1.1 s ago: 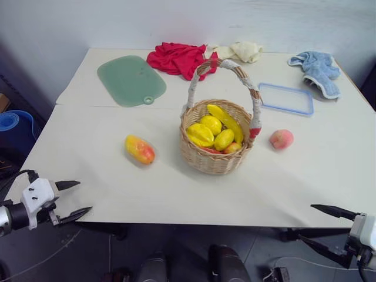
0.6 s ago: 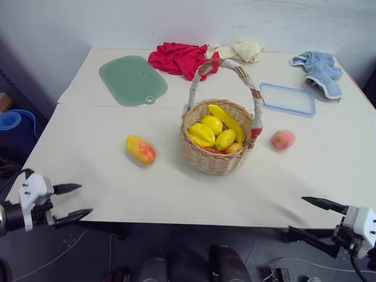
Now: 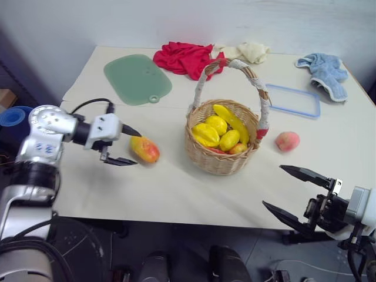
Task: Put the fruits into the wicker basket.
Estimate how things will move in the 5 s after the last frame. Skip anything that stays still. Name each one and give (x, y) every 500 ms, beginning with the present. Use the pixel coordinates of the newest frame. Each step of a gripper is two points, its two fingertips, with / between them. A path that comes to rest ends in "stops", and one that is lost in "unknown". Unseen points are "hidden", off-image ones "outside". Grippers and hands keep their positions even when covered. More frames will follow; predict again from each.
yellow-red mango: (141, 149) (141, 149) (207, 116) (220, 139) stops
pink peach: (285, 140) (285, 140) (285, 140) (285, 140) (285, 141) (287, 149) (289, 156) (248, 138) (214, 111) (208, 114) (203, 116)
left gripper: (142, 136)/(138, 163) (152, 145)/(145, 162) (210, 95)/(214, 118) (197, 90)/(206, 115) (142, 99)/(145, 126) (148, 104)/(152, 131) (155, 109)/(159, 137) (158, 112)/(162, 138) (160, 111)/(164, 137) (164, 108)/(168, 136) (168, 106)/(171, 135)
right gripper: (279, 166)/(262, 201) (276, 171)/(256, 203) (298, 162)/(272, 189) (330, 154)/(299, 173) (348, 132)/(321, 148) (324, 138)/(303, 155) (300, 143)/(286, 161) (254, 125)/(237, 143) (232, 104)/(210, 116) (247, 109)/(226, 122) (261, 114)/(241, 127)

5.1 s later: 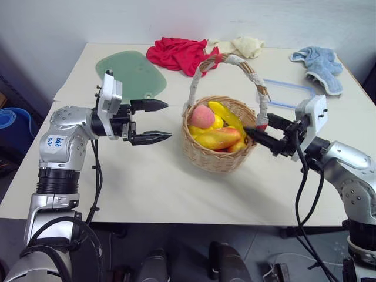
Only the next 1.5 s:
yellow-red mango: (220, 139) (268, 132) (345, 130) (360, 146)
pink peach: (202, 117) (255, 108) (337, 106) (357, 125)
wicker basket: (220, 132) (270, 125) (342, 125) (354, 142)
left gripper: (169, 105)/(172, 135) (174, 103)/(178, 132) (178, 100)/(182, 128) (181, 99)/(184, 126)
right gripper: (264, 115)/(244, 128) (267, 126)/(258, 133) outside outside

